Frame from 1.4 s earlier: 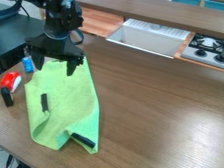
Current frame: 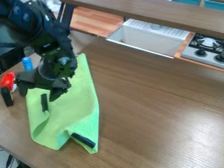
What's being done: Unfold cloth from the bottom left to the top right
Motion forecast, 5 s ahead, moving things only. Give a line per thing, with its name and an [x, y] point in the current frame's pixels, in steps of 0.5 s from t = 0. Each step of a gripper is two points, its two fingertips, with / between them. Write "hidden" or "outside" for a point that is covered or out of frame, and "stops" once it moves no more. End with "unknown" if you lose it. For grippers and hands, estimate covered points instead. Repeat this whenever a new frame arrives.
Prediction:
green cloth: [63, 105] [63, 105] [63, 105] [62, 105] [61, 104] [61, 104] [61, 104] [60, 104] [60, 104] [58, 104] [62, 102]
small black block: [7, 97] [7, 97] [7, 97] [7, 97] [7, 97] [7, 97] [7, 97] [7, 97] [5, 98] [3, 98] [2, 98]
black robot gripper: [23, 96]/[51, 101] [23, 100]/[51, 104] [22, 102]/[49, 106] [21, 103]/[46, 106] [24, 106]/[38, 108] [25, 108]/[32, 108] [15, 105]/[35, 106] [8, 106]/[34, 108] [12, 109]/[26, 110] [13, 111]/[17, 111] [28, 92]/[32, 92]

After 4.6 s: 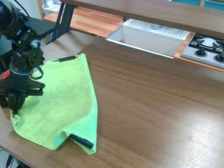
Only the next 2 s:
green cloth: [57, 104] [63, 102] [68, 101] [85, 100] [102, 99]
black robot gripper: [13, 111]/[16, 111] [32, 87]/[35, 87] [79, 74]/[82, 74] [116, 71]/[119, 72] [153, 68]/[156, 69]

